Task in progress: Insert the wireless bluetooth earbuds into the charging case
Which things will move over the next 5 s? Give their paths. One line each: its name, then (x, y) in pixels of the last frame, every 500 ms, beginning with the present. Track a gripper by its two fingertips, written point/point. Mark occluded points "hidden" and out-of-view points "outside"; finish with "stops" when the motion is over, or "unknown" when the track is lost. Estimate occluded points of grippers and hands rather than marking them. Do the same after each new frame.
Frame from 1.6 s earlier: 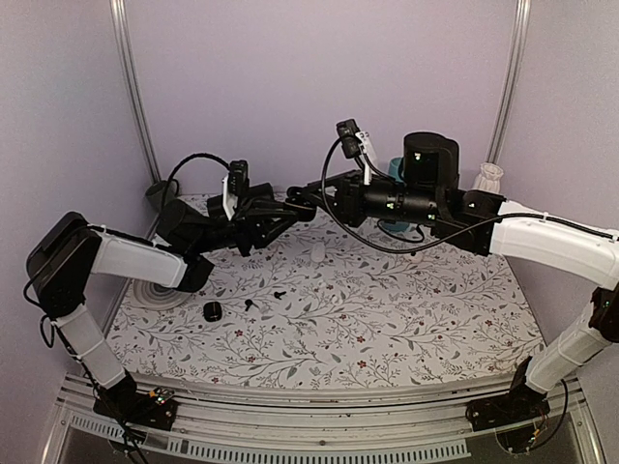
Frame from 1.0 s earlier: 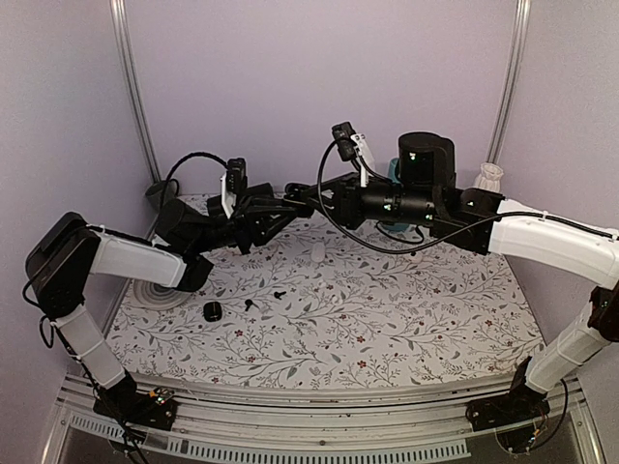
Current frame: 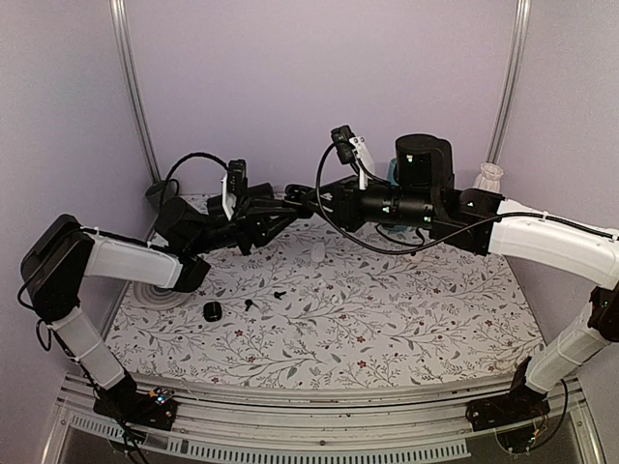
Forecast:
black charging case: (299, 202) (299, 200) (298, 198) (299, 199) (303, 203) (305, 203) (309, 208) (313, 212) stops
robot's left gripper: (297, 208)/(297, 213) (297, 208)/(297, 213) (296, 205)/(296, 210) (296, 205)/(295, 211) (299, 210)/(299, 215) (301, 209)/(302, 215) (306, 214)/(308, 219) (310, 219)/(312, 225) stops
robot's right gripper: (303, 199)/(312, 196) (303, 200)/(312, 196) (306, 202)/(318, 199) (317, 189)/(330, 186) (303, 161)/(314, 162) (313, 182)/(326, 185) (315, 195)/(327, 199) (315, 198)/(328, 202) (317, 203)/(329, 207) stops

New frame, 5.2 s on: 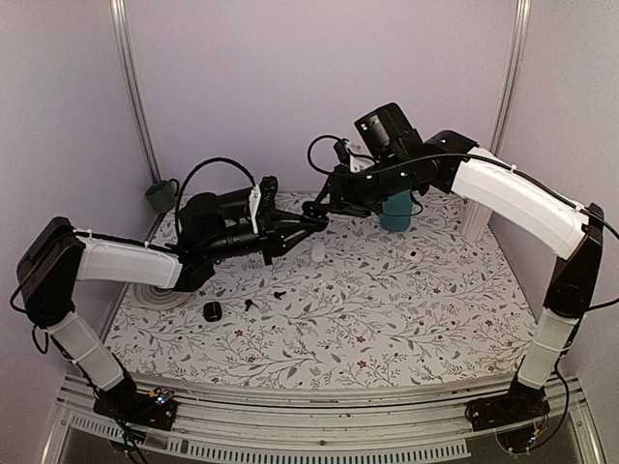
black charging case: (315, 216) (315, 215) (315, 214) (315, 213) (314, 213) (314, 211) (312, 209) (310, 208) (310, 209) (305, 208) (303, 205)
robot's left gripper: (311, 223)/(314, 228) (311, 222)/(314, 228) (311, 221)/(313, 226) (311, 220)/(313, 225) (311, 220)/(313, 225) (311, 219)/(313, 225) (311, 218)/(312, 223) (306, 214)/(307, 219) (306, 214)/(306, 218) (301, 213)/(299, 218) (299, 211)/(297, 216)
robot's right gripper: (314, 207)/(327, 211) (316, 208)/(327, 211) (317, 208)/(326, 211) (314, 207)/(326, 210) (311, 205)/(326, 208) (312, 203)/(326, 207) (317, 203)/(325, 205) (315, 199)/(320, 200) (305, 199)/(310, 198) stops

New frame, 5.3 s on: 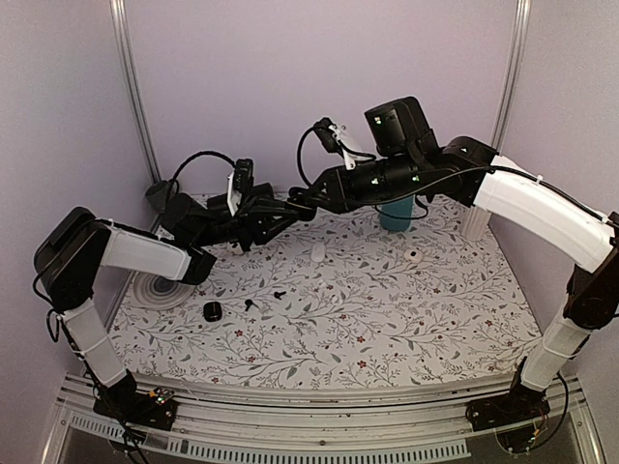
black charging case: (302, 204) (301, 202) (301, 204) (301, 206) (303, 203) (309, 193) (312, 185) (314, 187) (321, 198) (373, 226) (416, 257)
robot's left gripper: (298, 210)/(297, 214) (297, 207)/(296, 212) (297, 209)/(296, 214) (299, 210)/(298, 216) (299, 209)/(298, 214) (307, 196)/(306, 199) (311, 191)/(310, 193) (313, 193)/(312, 195) (314, 196)/(315, 201) (300, 202)/(312, 210) (281, 188)/(299, 190)
robot's right gripper: (306, 198)/(312, 197) (302, 199)/(316, 196) (323, 173)/(340, 174) (309, 200)/(321, 202) (323, 199)/(333, 200) (317, 207)/(323, 206) (317, 198)/(320, 199) (317, 191)/(319, 192) (320, 198)/(322, 199) (379, 223)/(382, 226) (415, 255)/(419, 259)

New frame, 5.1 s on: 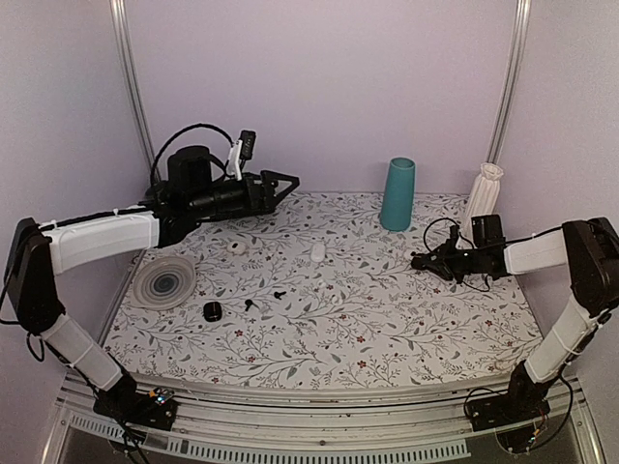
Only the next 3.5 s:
black charging case: (421, 262) (442, 257) stops
robot's left gripper: (277, 182)/(297, 182) (252, 198)/(274, 194) (232, 206)/(253, 204) (227, 213)/(249, 213) (212, 217)/(239, 217) (211, 213)/(239, 214) stops
robot's right gripper: (422, 260)/(426, 264) (441, 255)/(445, 260) (444, 250)/(449, 258) (443, 245)/(458, 263) (451, 227)/(474, 244) (417, 208)/(445, 216) (414, 183)/(443, 192) (414, 183)/(443, 192)

